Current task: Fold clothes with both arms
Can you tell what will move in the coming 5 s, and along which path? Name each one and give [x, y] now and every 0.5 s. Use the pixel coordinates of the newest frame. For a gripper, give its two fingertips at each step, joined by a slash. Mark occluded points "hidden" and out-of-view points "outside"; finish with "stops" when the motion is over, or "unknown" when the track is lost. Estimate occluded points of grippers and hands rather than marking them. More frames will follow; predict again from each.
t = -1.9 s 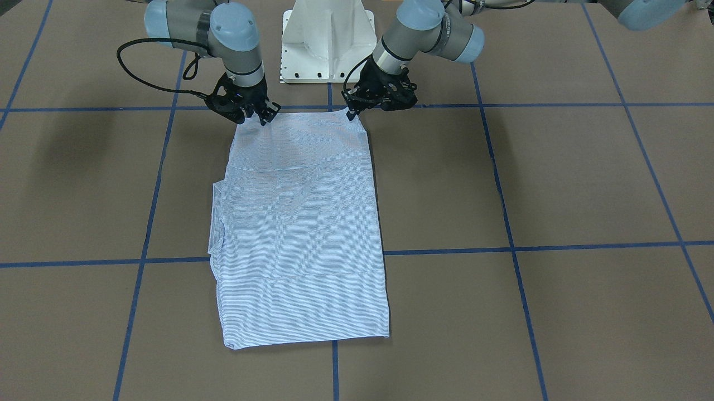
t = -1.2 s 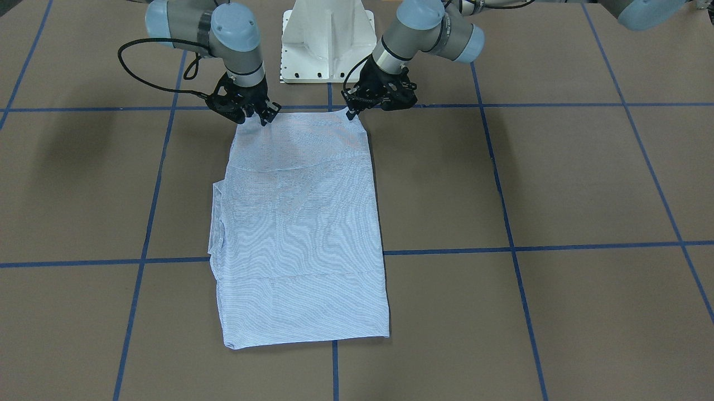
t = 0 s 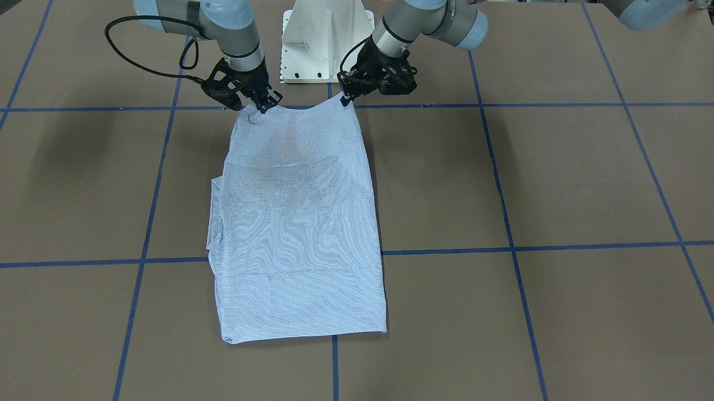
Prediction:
light blue striped shirt: [297, 223] [304, 196] [311, 171] [312, 165] [313, 158] [314, 172] [314, 187] [315, 194] [315, 200] [316, 206] [316, 213]
robot's left gripper: [343, 105]/[343, 105] [344, 79]/[343, 79] [350, 54]/[350, 54] [356, 33]/[355, 33] [361, 57]/[360, 57] [362, 111]/[362, 111] [371, 151]/[370, 151] [361, 175]/[361, 175] [370, 189]/[369, 189] [368, 205]/[368, 205] [371, 213]/[370, 214]
robot's right gripper: [264, 111]/[263, 110] [268, 91]/[267, 90] [274, 53]/[272, 53] [272, 35]/[271, 35] [270, 66]/[269, 66] [277, 106]/[276, 106] [279, 142]/[278, 141] [283, 178]/[282, 177] [278, 193]/[277, 192] [279, 201]/[278, 200] [276, 210]/[275, 209]

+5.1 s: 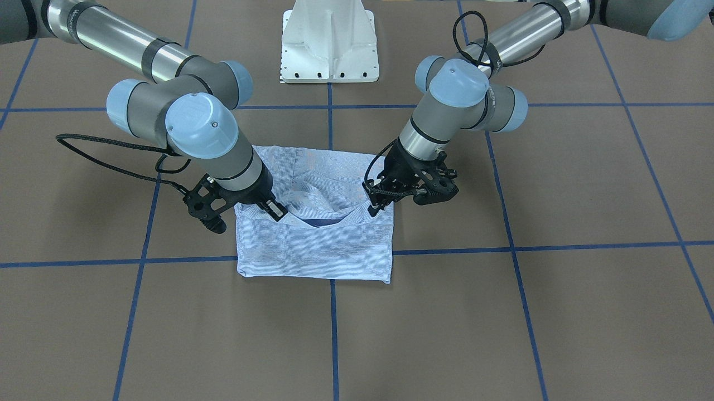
robot's left gripper: [372, 214]/[371, 214] [374, 215]/[365, 216] [393, 213]/[361, 218] [422, 213]/[390, 218] [458, 208]/[423, 210] [463, 207]/[428, 210] [464, 207]/[429, 211] [466, 209]/[431, 212] [500, 218]/[463, 218] [622, 222]/[578, 214] outside
robot's right gripper: [275, 212]/[274, 211] [282, 223]/[267, 209] [297, 224]/[268, 198] [322, 204]/[288, 186] [342, 199]/[303, 194] [348, 220]/[308, 220] [345, 243]/[305, 244] [336, 262]/[294, 264] [294, 272]/[246, 273] [160, 254]/[102, 258] [1, 212]/outside

